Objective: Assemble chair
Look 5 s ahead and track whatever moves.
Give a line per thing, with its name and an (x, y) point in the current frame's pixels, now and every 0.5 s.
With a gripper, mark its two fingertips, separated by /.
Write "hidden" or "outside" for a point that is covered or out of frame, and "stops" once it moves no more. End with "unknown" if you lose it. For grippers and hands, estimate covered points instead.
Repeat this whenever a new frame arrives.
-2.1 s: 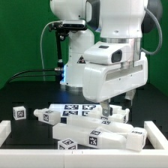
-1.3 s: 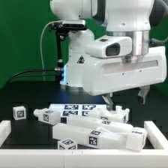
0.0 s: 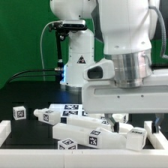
white chair leg: (136, 138) (136, 139) (134, 120) (121, 102) (96, 98) (86, 95) (73, 99) (90, 100) (116, 99) (139, 101) (152, 109)
gripper: (119, 132)/(151, 132) (130, 141)/(148, 141) (128, 123)/(141, 123) (116, 104)/(128, 104) (91, 101)/(102, 100) (80, 97)/(91, 97) (68, 103)/(78, 103) (84, 103)/(93, 102) (108, 102)/(118, 102) (146, 105)/(156, 105) (148, 111)/(158, 111)

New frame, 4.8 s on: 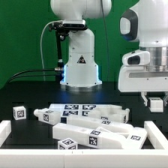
white chair leg: (156, 104) (147, 115) (146, 117) stops
white cube nut with tags: (68, 146) (68, 146) (68, 146) (68, 146) (68, 146) (68, 146) (68, 146) (68, 146) (68, 146) (67, 147) (51, 136)
gripper: (151, 106)/(161, 106) (142, 118)/(152, 118) (136, 115)/(157, 115) (126, 99)/(152, 98) (114, 101)/(139, 98) (95, 103)/(121, 100) (62, 124)/(91, 118) (60, 128)/(89, 122) (52, 143)/(81, 137) (50, 150)/(78, 144) (51, 143)/(64, 141)

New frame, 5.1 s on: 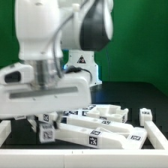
white cube nut with tags: (47, 134) (33, 125) (22, 118) (22, 120) stops
gripper: (40, 132)/(52, 130) (25, 110)/(37, 110) (16, 115)/(27, 115) (16, 117)/(27, 117) (15, 118)/(30, 118) (32, 105)/(58, 102) (38, 108)/(63, 106) (67, 122)/(89, 119) (65, 124)/(87, 120) (75, 126)/(96, 122) (72, 128)/(94, 122)

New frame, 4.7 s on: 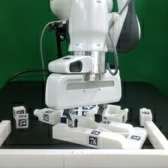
white chair back frame: (100, 132) (100, 132) (100, 132) (100, 132) (100, 132) (100, 132) (100, 132) (95, 125) (80, 110) (71, 107) (63, 109)
gripper: (75, 126)/(96, 122) (70, 131)/(92, 125) (70, 127)/(96, 124) (71, 127)/(98, 125) (71, 129)/(97, 126) (69, 134)/(85, 126) (73, 142)/(88, 133) (76, 139)/(83, 135) (64, 121)/(69, 117) (57, 117)/(57, 112) (66, 116)/(59, 112)

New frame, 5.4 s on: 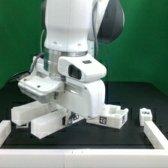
white chair back frame: (59, 114) (54, 123) (55, 126) (57, 128) (51, 128) stops
gripper: (64, 123)/(55, 118) (56, 134)/(48, 129) (62, 138)/(54, 132) (56, 139)/(49, 133) (56, 141)/(44, 131) (62, 119)/(50, 107) (63, 115)/(62, 104) (62, 105)/(76, 98) (64, 102)/(85, 98) (77, 95)/(101, 96) (87, 96)/(109, 99)

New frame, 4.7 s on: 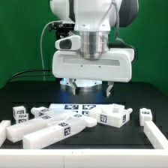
white chair seat: (110, 115) (110, 115) (110, 115) (110, 116) (114, 116) (118, 100) (118, 102) (124, 110) (131, 118) (133, 136) (134, 140)
gripper: (79, 95)/(103, 96) (89, 97)/(109, 101) (89, 103)/(108, 107) (93, 111)/(107, 115) (100, 112)/(102, 113) (103, 97)/(104, 97) (99, 103)/(100, 103) (99, 105)/(101, 105) (108, 119)/(109, 119) (107, 133)/(109, 133) (108, 140)/(110, 140)

